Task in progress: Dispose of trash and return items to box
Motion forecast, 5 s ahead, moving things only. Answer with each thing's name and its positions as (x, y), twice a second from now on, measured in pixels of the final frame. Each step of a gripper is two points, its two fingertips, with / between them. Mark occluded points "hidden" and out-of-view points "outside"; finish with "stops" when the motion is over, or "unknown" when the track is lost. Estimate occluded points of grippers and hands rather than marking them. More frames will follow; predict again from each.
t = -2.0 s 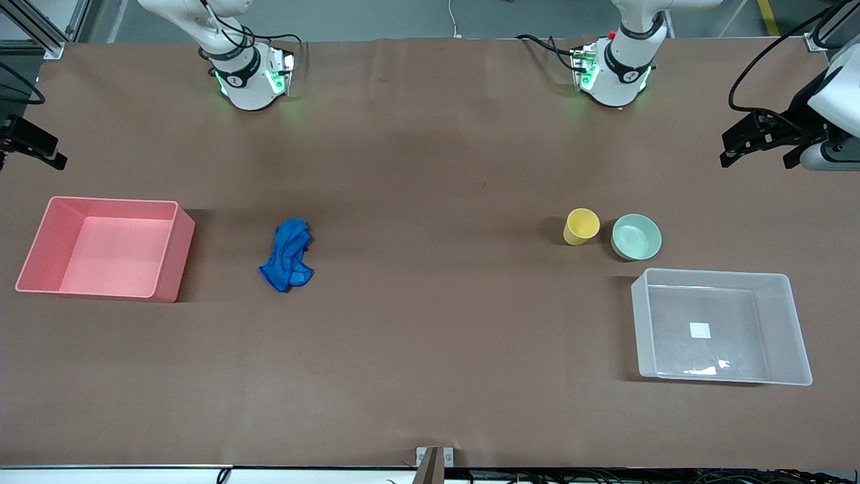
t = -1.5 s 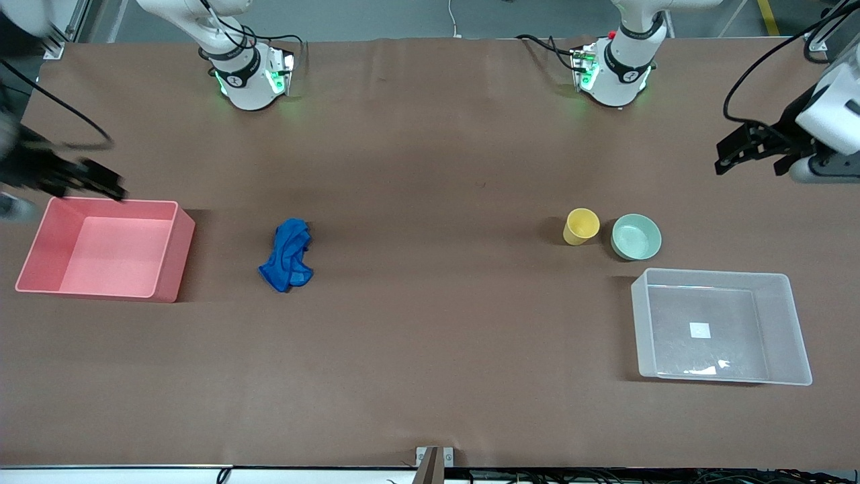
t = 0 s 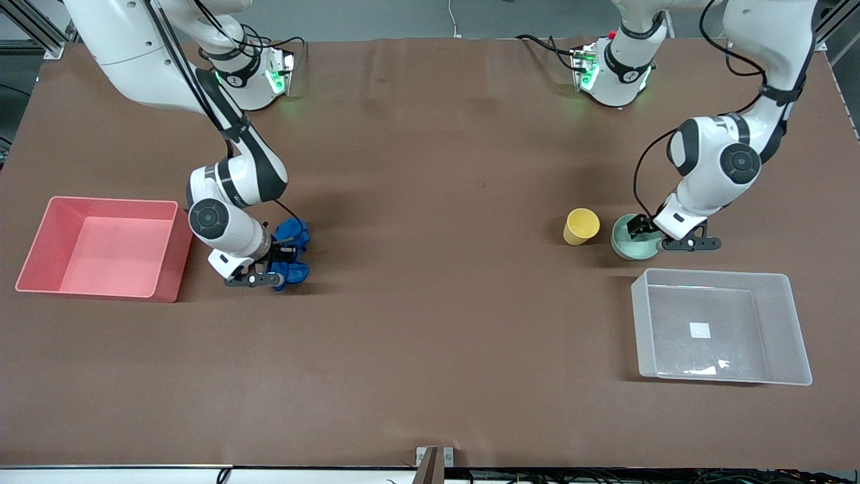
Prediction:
blue cloth: (288, 255) (250, 260) (116, 261) (87, 255) (126, 256) (138, 258) stops
mint green bowl: (636, 238) (636, 239) (640, 241) (669, 236) (698, 302) (693, 323) (684, 325) stops
robot's left gripper: (633, 236)/(667, 236) (637, 246)/(659, 245) (657, 245)/(659, 245) (691, 233)/(692, 233) (721, 308)/(722, 308) (712, 324)/(714, 324) (698, 327)/(711, 327) (719, 315)/(763, 317) (665, 237)/(709, 243) (605, 219)/(643, 226) (579, 228)/(604, 233)
robot's right gripper: (274, 260)/(289, 259) (252, 263)/(257, 263) (88, 266)/(95, 265) (75, 262)/(81, 261) (110, 261)/(116, 260) (111, 258)/(134, 255) (54, 246)/(96, 251) (29, 167)/(77, 175) outside/(43, 154) outside/(40, 166) outside/(45, 167)

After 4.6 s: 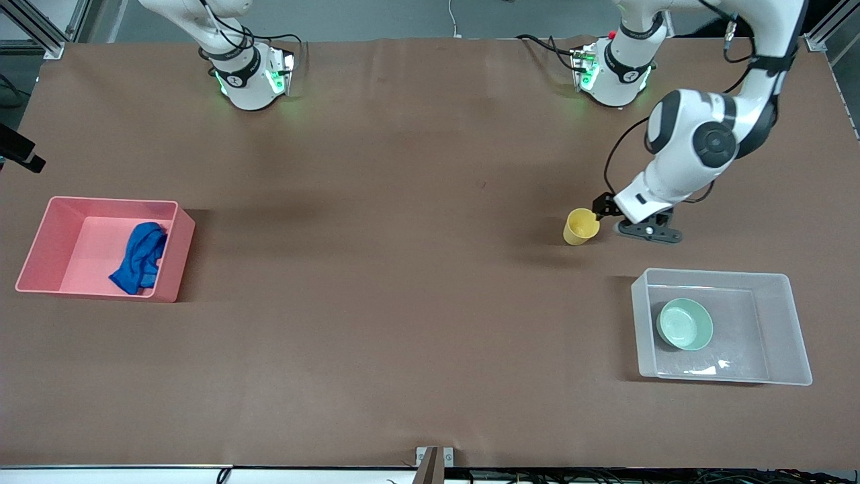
yellow cup: (580, 226) (580, 226) (580, 227) (630, 250) (690, 294) (699, 320) (692, 320) stops
robot's left gripper: (600, 218)/(636, 225) (579, 229)/(600, 233) (590, 233)/(591, 233) (645, 252)/(647, 252) (704, 307)/(705, 307) (711, 324)/(713, 324) (701, 322)/(715, 323) (748, 301)/(796, 305) (757, 203)/(811, 210) (756, 173)/(817, 177) (757, 177)/(818, 178)

